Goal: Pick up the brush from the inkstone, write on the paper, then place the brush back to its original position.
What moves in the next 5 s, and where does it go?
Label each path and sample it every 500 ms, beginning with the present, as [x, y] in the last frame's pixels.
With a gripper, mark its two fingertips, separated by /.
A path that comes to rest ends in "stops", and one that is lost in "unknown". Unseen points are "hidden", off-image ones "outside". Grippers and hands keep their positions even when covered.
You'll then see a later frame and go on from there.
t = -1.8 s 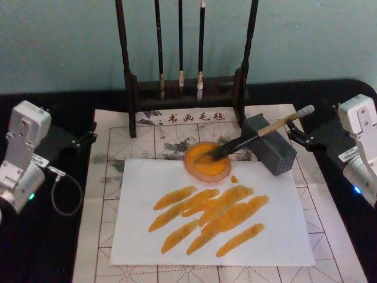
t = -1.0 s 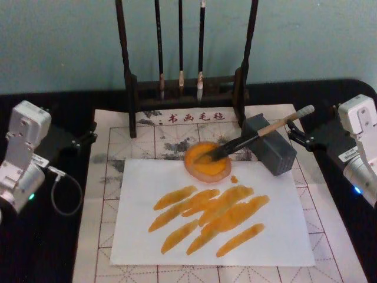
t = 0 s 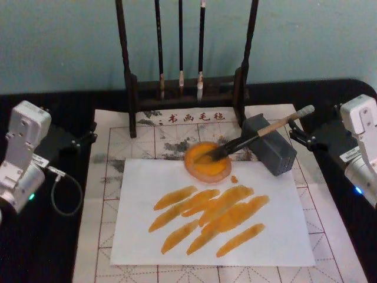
robot's right gripper: [292, 119]/[326, 101] [301, 113]/[337, 97] [309, 111]/[342, 107] [306, 113]/[329, 119] [300, 110]/[316, 123] [294, 105]/[304, 122] [288, 104]/[296, 122] [288, 104]/[295, 122] [288, 105]/[295, 120] [290, 109]/[293, 116] [292, 112]/[293, 115]

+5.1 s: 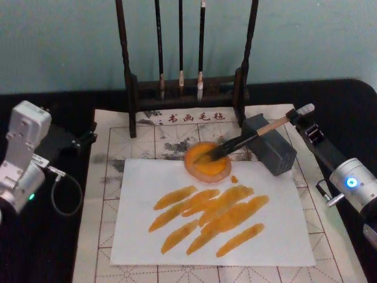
large calligraphy brush with wooden handle: [252, 136] [260, 126] [268, 116] [275, 114] [282, 125] [288, 137] [293, 147] [288, 147] [275, 144] [258, 143] [236, 146]
robot's right gripper: [292, 112]/[293, 115] [293, 111]/[294, 114] [307, 96]/[308, 100] [327, 83]/[328, 86] [339, 88]/[340, 91] [337, 98]/[339, 100] [333, 112]/[334, 113] [329, 113]/[330, 114] [316, 109]/[317, 111] [297, 107]/[298, 109] [274, 106]/[274, 108]

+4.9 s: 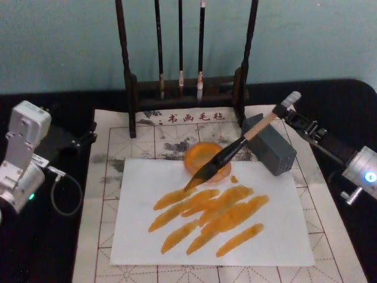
large calligraphy brush with wooden handle: [240, 143] [222, 159] [209, 172] [204, 178] [204, 181] [207, 181] [215, 177] [227, 167] [239, 153] [243, 144] [246, 137]
robot's right gripper: [277, 106]/[278, 108] [254, 116]/[255, 117] [240, 128]/[241, 129] [233, 133]/[234, 134] [232, 137]/[233, 138] [236, 138]/[238, 138] [246, 133]/[248, 134] [259, 127]/[261, 128] [273, 115]/[275, 116] [277, 110]/[279, 112] [283, 103]/[285, 105]

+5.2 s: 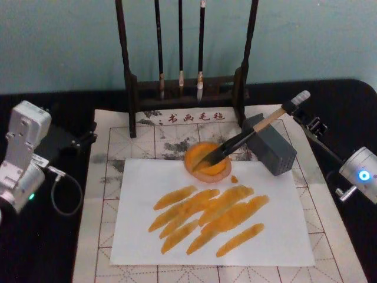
robot's right gripper: [287, 102]/[289, 105] [293, 101]/[295, 103] [293, 103]/[295, 106] [291, 105]/[293, 108] [289, 108]/[291, 111] [288, 109]/[290, 112] [288, 109]/[290, 112] [286, 107]/[290, 113] [284, 103]/[292, 116] [283, 102]/[293, 118] [287, 100]/[297, 116]

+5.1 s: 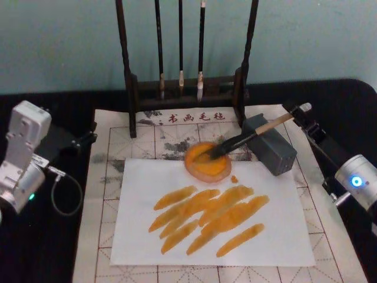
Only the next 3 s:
robot's right gripper: [288, 103]/[299, 117] [302, 121]/[324, 127] [302, 137]/[331, 137] stops

